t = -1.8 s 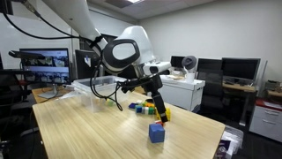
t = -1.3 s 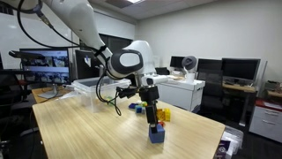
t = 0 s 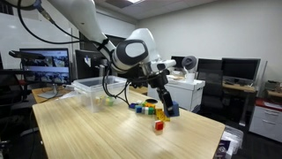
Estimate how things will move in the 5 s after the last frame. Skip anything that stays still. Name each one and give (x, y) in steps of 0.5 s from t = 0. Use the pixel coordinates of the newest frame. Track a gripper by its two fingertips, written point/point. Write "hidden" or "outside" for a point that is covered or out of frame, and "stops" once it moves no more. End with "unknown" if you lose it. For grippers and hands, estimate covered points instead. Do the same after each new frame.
large blue cube: (172, 109) (141, 87) (107, 71) (93, 71) (97, 103) stops
red and white brick: (159, 125) (159, 125) (159, 125) (159, 125) (159, 125) (159, 125) (159, 125) (159, 126) (160, 126) (160, 127) (164, 121)
gripper: (172, 116)/(169, 112) (147, 79)/(143, 78) (111, 77)/(107, 75) (98, 71)/(92, 70) (117, 65)/(106, 63) (145, 79)/(133, 78) (151, 110)/(142, 104) (162, 123)/(157, 115) (162, 125)/(158, 118) (158, 129)/(155, 122) (162, 132)/(159, 126)

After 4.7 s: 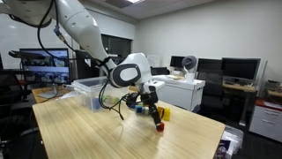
red and white brick: (160, 127) (167, 117) (146, 101) (119, 83) (103, 91) (105, 100) stops
dark yellow brick: (160, 113) (158, 113) (159, 114) (159, 114) (159, 114) (159, 114) (159, 114) (159, 114) (160, 114) (163, 115) (166, 116)
yellow curved brick: (167, 114) (167, 114) (167, 114) (167, 114) (167, 114) (167, 114) (167, 114) (167, 114) (168, 115) (171, 116) (174, 117)
gripper: (159, 130)/(157, 124) (166, 126)/(163, 121) (156, 86)/(152, 83) (119, 77)/(114, 75) (106, 72)/(97, 70) (128, 69)/(117, 67) (155, 88)/(145, 84) (160, 109)/(151, 103) (165, 116)/(154, 111) (165, 116)/(155, 113) (165, 118)/(160, 116)

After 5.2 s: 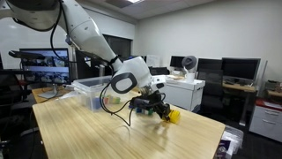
dark yellow brick: (167, 116) (165, 100) (162, 83) (135, 71) (117, 82) (115, 96) (114, 99) stops
yellow curved brick: (175, 117) (178, 118) (181, 119) stops
gripper: (168, 120)/(163, 118) (173, 121)/(168, 120) (167, 95)/(162, 94) (130, 68)/(126, 66) (115, 74)/(110, 72) (125, 73)/(113, 70) (161, 83)/(147, 82) (178, 115)/(162, 113) (182, 118)/(167, 117) (185, 119)/(171, 118) (187, 118)/(175, 116)

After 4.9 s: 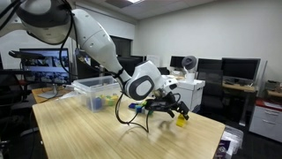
yellow curved brick: (182, 120) (182, 119) (188, 114) (154, 97) (121, 81) (104, 87) (103, 97) stops
gripper: (187, 119)/(174, 117) (186, 119)/(179, 118) (190, 114)/(185, 113) (161, 81)/(156, 81) (120, 75)/(115, 74) (106, 75)/(101, 74) (108, 76)/(96, 73) (128, 73)/(115, 70) (149, 95)/(137, 90) (144, 110)/(137, 104) (139, 103)/(136, 97)

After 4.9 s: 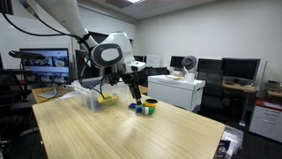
green and white brick: (148, 111) (148, 111) (148, 111) (149, 111) (149, 111) (151, 109) (140, 81) (106, 70) (104, 89) (105, 96) hidden
gripper: (139, 105)/(135, 98) (142, 105)/(140, 99) (146, 110)/(144, 105) (147, 116)/(146, 111) (150, 113)/(148, 110) (152, 109)/(151, 107) (142, 82)/(140, 80) (108, 70)/(105, 69) (103, 69)/(96, 65) (124, 75)/(118, 70) (136, 95)/(129, 92)

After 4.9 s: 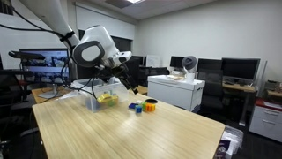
blue and green brick: (139, 109) (139, 109) (139, 109) (139, 109) (139, 109) (135, 109) (130, 105) (120, 92) (110, 80) hidden hidden
gripper: (136, 93)/(129, 89) (136, 102)/(126, 101) (145, 102)/(132, 105) (143, 101)/(131, 106) (143, 105)/(130, 110) (141, 109)/(130, 111) (137, 111)/(131, 111) (139, 100)/(134, 100) (119, 73)/(114, 72) (108, 72)/(101, 70) (126, 76)/(115, 73)

